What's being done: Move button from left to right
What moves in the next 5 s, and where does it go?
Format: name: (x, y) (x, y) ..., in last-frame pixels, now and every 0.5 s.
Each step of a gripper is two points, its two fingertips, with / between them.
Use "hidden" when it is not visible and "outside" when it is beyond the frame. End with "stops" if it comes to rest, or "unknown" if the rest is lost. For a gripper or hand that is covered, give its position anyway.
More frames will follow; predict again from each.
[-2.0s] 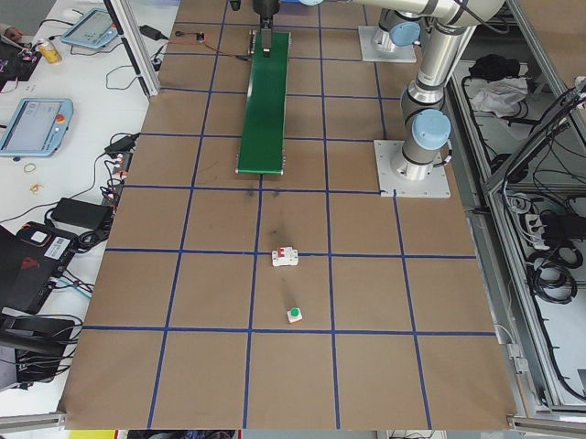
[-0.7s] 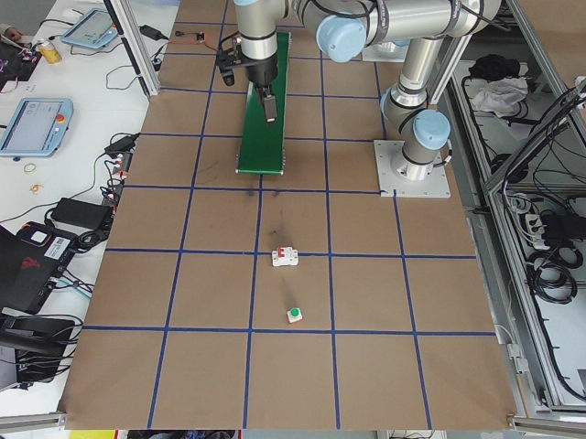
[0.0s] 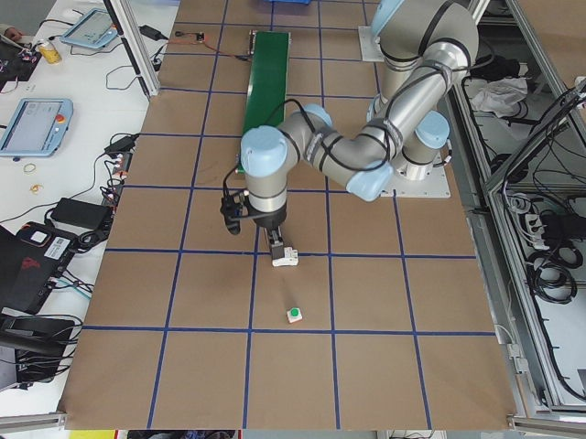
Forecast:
white push button with green cap: (294, 315) hidden hidden hidden hidden hidden hidden (295, 297) (287, 224) (279, 156) (277, 135)
right gripper: (279, 259)/(276, 246) (286, 285)/(281, 271) (292, 311)/(287, 296) (299, 336)/(293, 320) (299, 334)/(293, 319) (299, 333)/(294, 318) (300, 331)/(296, 320) (298, 305)/(293, 296) (290, 229)/(284, 222) (283, 159)/(275, 155) (281, 135)/(272, 135)

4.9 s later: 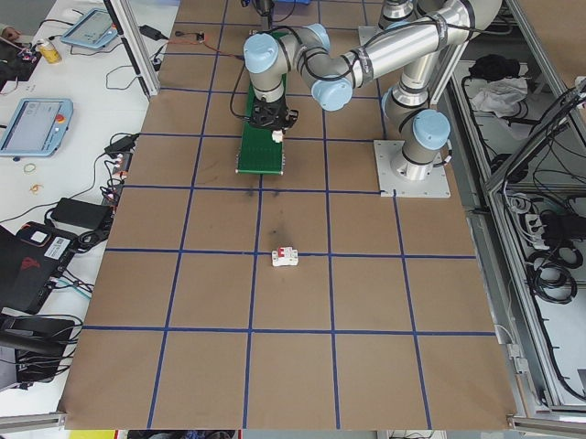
white push button with green cap: (277, 134) (271, 138) (265, 143) (260, 146) (260, 149) (261, 152) (262, 146) (263, 134) (265, 122) (266, 109) (267, 96)
right gripper: (282, 134)/(273, 134) (276, 138)/(266, 139) (269, 142)/(259, 143) (265, 145)/(255, 147) (265, 148)/(255, 150) (266, 151)/(255, 152) (269, 148)/(256, 148) (273, 141)/(257, 139) (277, 130)/(260, 127) (276, 94)/(266, 89) (274, 58)/(271, 51)

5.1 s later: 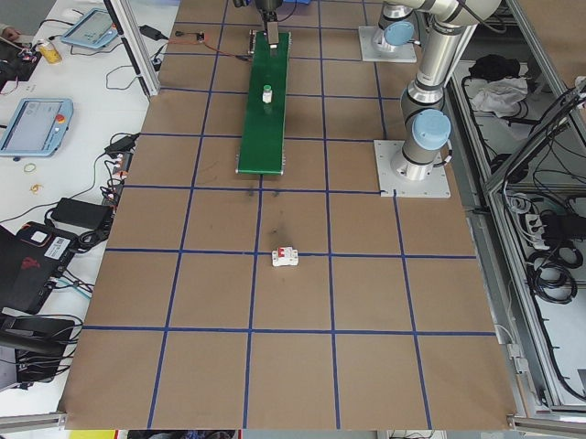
white push button with green cap: (267, 94) (268, 83) (269, 73) (270, 63) (271, 56) (270, 44) hidden hidden hidden hidden hidden
right gripper: (274, 54)/(272, 47) (271, 50)/(270, 44) (269, 47)/(269, 41) stops
left gripper: (267, 39)/(267, 34) (270, 41)/(266, 37) (272, 42)/(265, 41) (274, 45)/(265, 45) (274, 54)/(266, 54) (273, 44)/(266, 44) outside outside outside outside outside

